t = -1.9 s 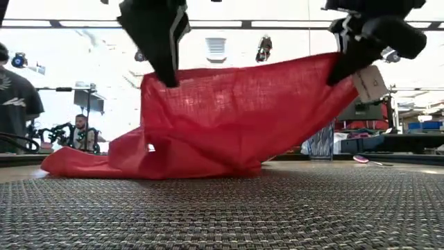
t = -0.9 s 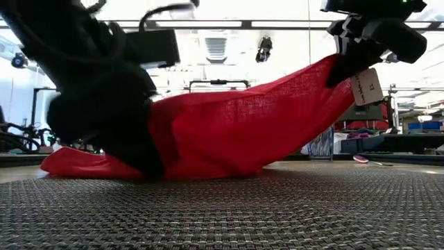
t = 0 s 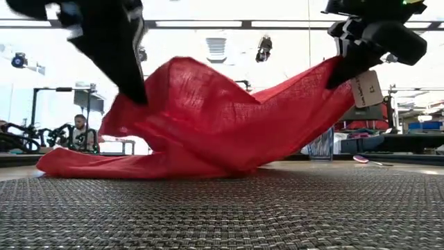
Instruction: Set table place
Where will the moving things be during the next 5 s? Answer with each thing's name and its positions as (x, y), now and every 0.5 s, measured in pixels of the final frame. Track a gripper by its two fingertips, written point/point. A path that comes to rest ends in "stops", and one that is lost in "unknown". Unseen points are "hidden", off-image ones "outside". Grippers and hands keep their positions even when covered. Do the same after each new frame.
red cloth napkin: (212, 126) (199, 93) (214, 79) (234, 71) (240, 78) (222, 90) (223, 129) (224, 167) (225, 198) stops
right gripper: (326, 86)/(331, 89) (317, 17)/(322, 19) outside outside outside outside outside outside outside outside outside

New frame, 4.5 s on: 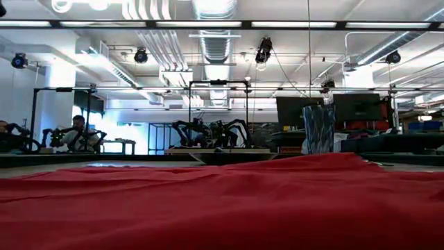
red cloth napkin: (225, 198) (223, 200) (223, 200) (219, 174) (221, 163) (224, 153) (225, 140) (222, 146) (222, 163) (225, 177) (225, 177)

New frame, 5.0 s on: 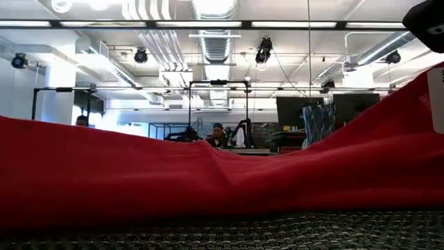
red cloth napkin: (225, 177) (225, 177) (225, 178) (225, 180) (225, 170) (223, 133) (219, 130) (216, 144) (214, 149) (212, 155) (215, 164)
left gripper: outside outside outside outside outside outside (12, 69)/(19, 66) (37, 96)/(45, 93) (57, 118)/(65, 115) (63, 126)/(70, 123) (60, 132)/(68, 129)
right gripper: outside outside outside outside outside outside (394, 72)/(402, 79) (371, 98)/(378, 103) (352, 120)/(358, 125) (347, 130)/(353, 134) (344, 135)/(350, 140)

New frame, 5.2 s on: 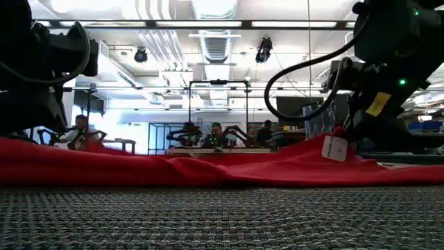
red cloth napkin: (216, 169) (216, 172) (218, 172) (218, 173) (216, 174) (216, 174) (216, 174) (214, 172) (211, 169) (211, 158) (200, 115)
left gripper: (57, 134)/(66, 131) (61, 112)/(67, 109) (35, 146)/(45, 143) (43, 137)/(52, 133) (65, 112)/(74, 108) (61, 136)/(75, 133) (56, 159)/(76, 158) (62, 162)/(78, 161) (69, 160)/(80, 159) (78, 145)/(86, 143) (92, 89)/(99, 87)
right gripper: (343, 137)/(349, 141) (336, 129)/(343, 133) (361, 157)/(385, 157) (357, 146)/(387, 144) (338, 119)/(366, 115) (333, 134)/(356, 133) (328, 148)/(346, 151) (329, 153)/(343, 156) (332, 156)/(341, 158) (332, 133)/(337, 135) (329, 94)/(334, 96)

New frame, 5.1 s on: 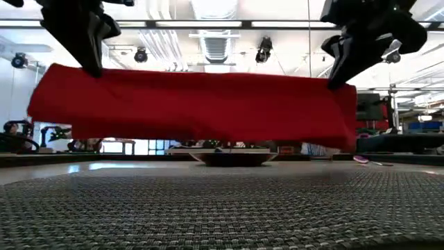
red cloth napkin: (197, 106) (203, 104) (201, 128) (199, 152) (196, 165) (196, 168) (202, 168) stops
left gripper: (94, 77)/(101, 75) (99, 67)/(105, 65) (88, 103)/(96, 100) (78, 138)/(86, 135) (82, 118)/(90, 114) (52, 130)/(67, 127) (38, 131)/(51, 130) (59, 147)/(74, 145) (80, 159)/(98, 158) (101, 145)/(115, 146) (89, 150)/(103, 149)
right gripper: (328, 87)/(334, 90) (336, 85)/(341, 87) (347, 107)/(353, 109) (358, 129)/(366, 130) (352, 118)/(366, 113) (345, 143)/(365, 140) (333, 145)/(348, 146) (323, 151)/(337, 152) (304, 158)/(318, 159) (274, 144)/(285, 146) (287, 159)/(299, 160)

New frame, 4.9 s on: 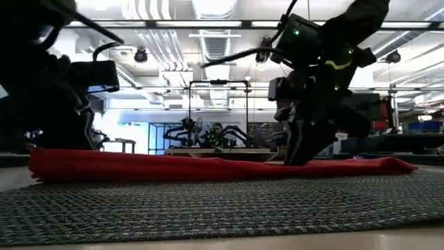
red cloth napkin: (208, 169) (194, 169) (190, 170) (191, 171) (187, 171) (182, 172) (180, 172) (180, 172) (173, 172) (166, 172) (183, 171)
dark woven placemat: (225, 200) (223, 203) (222, 206) (221, 206) (221, 207) stops
left gripper: (82, 158)/(96, 156) (116, 119)/(127, 120) (128, 150)/(138, 147) (122, 180)/(132, 175) (79, 181)/(94, 176) (22, 169)/(39, 165) (67, 121)/(77, 116) (133, 135)/(140, 130) (138, 147)/(145, 142) (142, 146)/(148, 140) (148, 140)/(155, 134)
right gripper: (286, 165)/(298, 166) (292, 135)/(300, 137) (315, 150)/(325, 150) (333, 167)/(345, 167) (337, 167)/(348, 167) (335, 167)/(349, 167) (344, 138)/(355, 139) (367, 147)/(380, 151) (351, 158)/(370, 160) (339, 160)/(353, 161) (356, 152)/(365, 151)

